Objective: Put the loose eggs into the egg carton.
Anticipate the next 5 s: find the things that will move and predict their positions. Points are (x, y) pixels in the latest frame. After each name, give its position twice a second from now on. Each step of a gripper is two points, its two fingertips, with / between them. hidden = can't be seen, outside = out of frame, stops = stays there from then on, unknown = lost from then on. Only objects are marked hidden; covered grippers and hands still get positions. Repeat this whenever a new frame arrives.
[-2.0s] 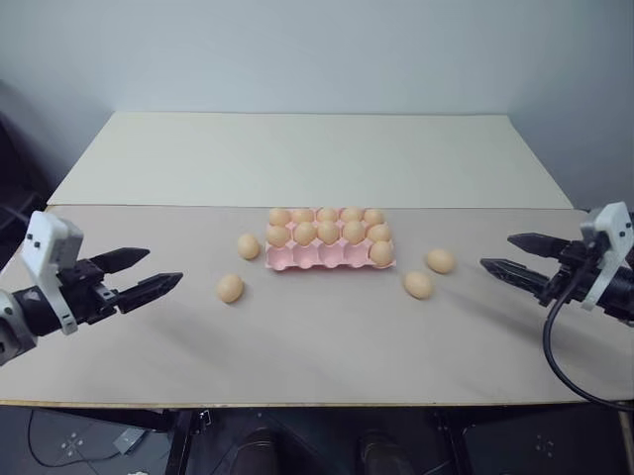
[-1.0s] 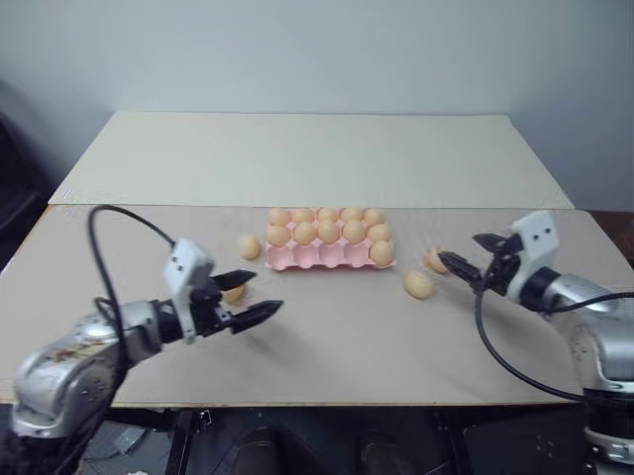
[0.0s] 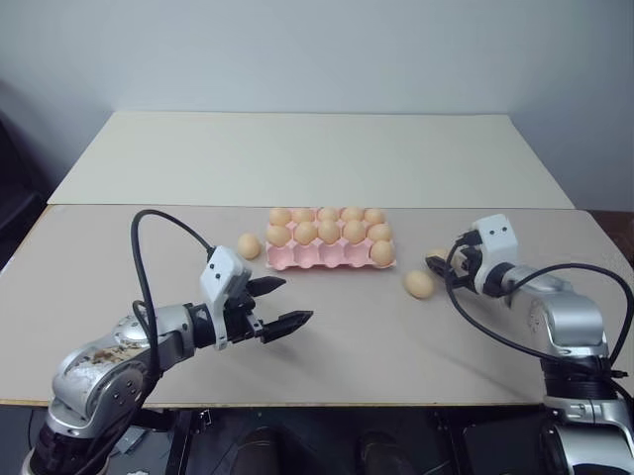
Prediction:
beige egg: (441, 260) (442, 259) (435, 253) (367, 244) (358, 244) (357, 246) (358, 248) stops
left gripper: (287, 281)/(314, 313) (288, 279)/(315, 311) (270, 273)/(299, 303) (237, 272)/(266, 304) (247, 275)/(276, 306) (248, 272)/(278, 304) (248, 268)/(276, 301) (248, 263)/(275, 297) (251, 264)/(275, 299) (262, 271)/(285, 308) (263, 271)/(287, 307)
right gripper: (425, 258)/(460, 244) (428, 257)/(454, 249) (423, 252)/(448, 244) (355, 244)/(377, 235) (346, 243)/(369, 235) (375, 254)/(398, 241) (423, 273)/(446, 251) (472, 291)/(495, 261) (494, 296)/(521, 268) (449, 293)/(478, 270) (413, 282)/(443, 263)

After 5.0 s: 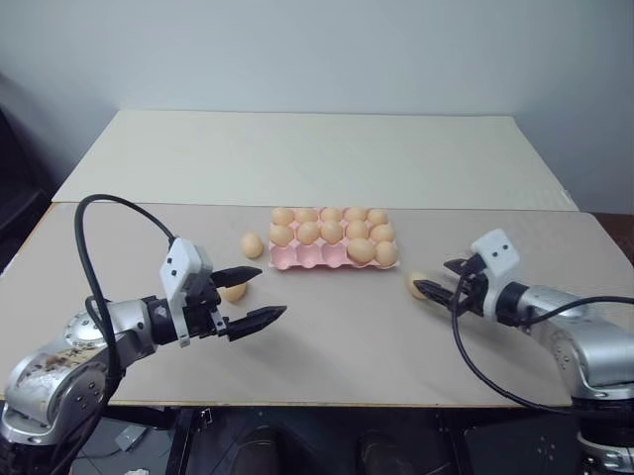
beige egg: (421, 286) (423, 285) (415, 271) (404, 254) (344, 242) (329, 247) stops
left gripper: (263, 271)/(287, 307) (262, 272)/(287, 309) (252, 270)/(279, 305) (240, 267)/(269, 300) (239, 262)/(273, 289) (242, 262)/(277, 290) (237, 262)/(274, 289) (215, 266)/(252, 291) (169, 276)/(205, 298) (129, 290)/(164, 309) (172, 284)/(209, 299)
right gripper: (413, 282)/(443, 263) (401, 285)/(431, 269) (394, 274)/(421, 257) (385, 261)/(409, 242) (328, 246)/(352, 233) (315, 251)/(339, 238) (316, 248)/(345, 229) (337, 247)/(364, 221) (386, 255)/(407, 225) (425, 262)/(442, 229) (418, 264)/(436, 230)

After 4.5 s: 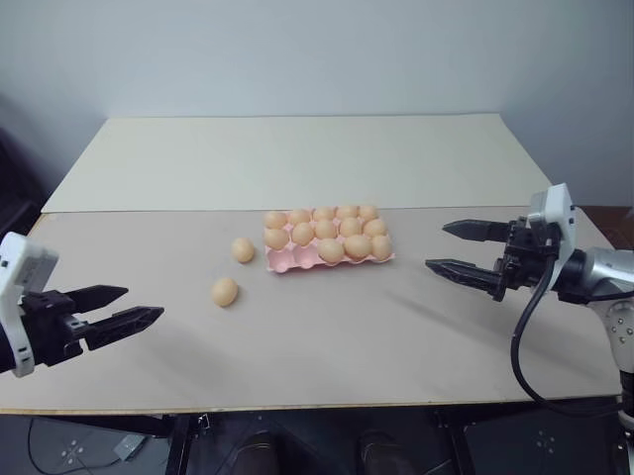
beige egg: (224, 292) (224, 291) (225, 291) (229, 292) (243, 256) (292, 245) (311, 251) stops
left gripper: (129, 290)/(164, 309) (172, 284)/(209, 299) (215, 277)/(253, 290) (218, 284)/(252, 293) (231, 249)/(261, 257) (281, 239)/(308, 247) (298, 243)/(330, 253) (289, 236)/(327, 251) (244, 236)/(280, 255) (157, 264)/(193, 285) (150, 257)/(187, 276)
right gripper: (425, 262)/(442, 229) (418, 264)/(436, 230) (411, 266)/(430, 231) (411, 266)/(430, 231) (405, 267)/(422, 231) (397, 279)/(413, 240) (395, 282)/(411, 243) (395, 284)/(412, 244) (392, 285)/(408, 245) (386, 283)/(399, 245) (384, 282)/(396, 244)

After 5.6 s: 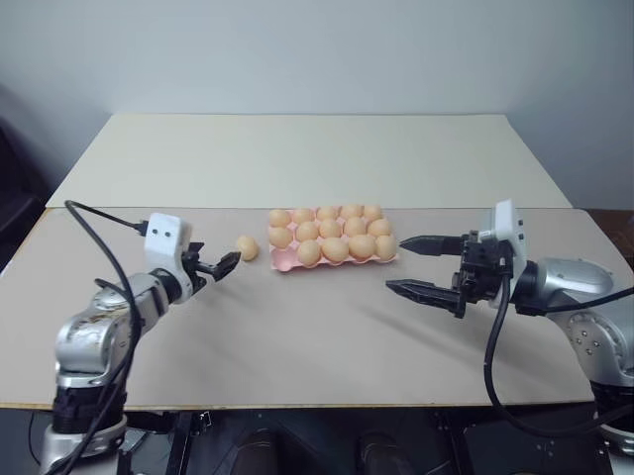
beige egg: (246, 248) (248, 248) (250, 248) (252, 249) (252, 249) (246, 244) (244, 228) (283, 247) (286, 253) stops
left gripper: (203, 243)/(241, 252) (219, 238)/(259, 243) (226, 235)/(266, 238) (232, 234)/(271, 236) (234, 234)/(270, 236) (233, 233)/(258, 235) (230, 219)/(258, 220) (272, 236)/(298, 241) (272, 241)/(300, 247) (258, 238)/(293, 249) (224, 240)/(258, 256)
right gripper: (385, 283)/(398, 244) (385, 285)/(398, 247) (386, 286)/(400, 247) (386, 287)/(400, 247) (387, 287)/(401, 246) (388, 285)/(402, 245) (388, 284)/(404, 244) (388, 283)/(405, 245) (388, 285)/(405, 246) (391, 284)/(407, 246) (402, 281)/(419, 246)

